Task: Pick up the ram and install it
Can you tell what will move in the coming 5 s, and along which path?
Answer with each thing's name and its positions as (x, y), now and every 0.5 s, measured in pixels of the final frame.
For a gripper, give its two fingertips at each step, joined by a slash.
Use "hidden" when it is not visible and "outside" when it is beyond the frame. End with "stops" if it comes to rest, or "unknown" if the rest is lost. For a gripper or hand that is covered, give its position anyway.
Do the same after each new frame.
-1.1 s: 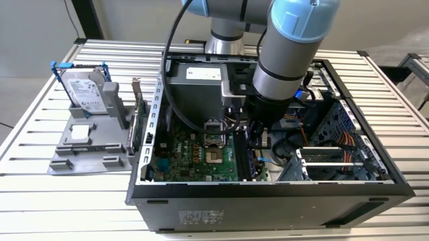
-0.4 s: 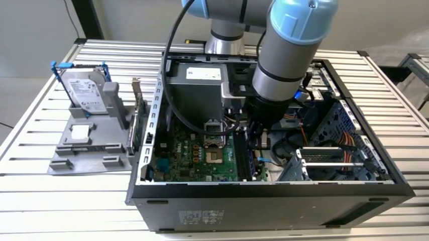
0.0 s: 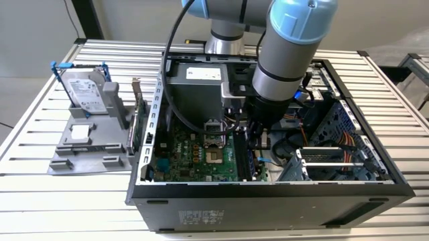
gripper: (250, 148)/(250, 148) (250, 148)/(250, 148) (250, 148)/(250, 148) (250, 148)/(250, 148) (250, 148)/(250, 148) (250, 148)/(250, 148) (250, 148)/(250, 148) (250, 147)/(250, 147) (251, 145)/(251, 145) (252, 142)/(252, 142) (253, 137)/(253, 137)

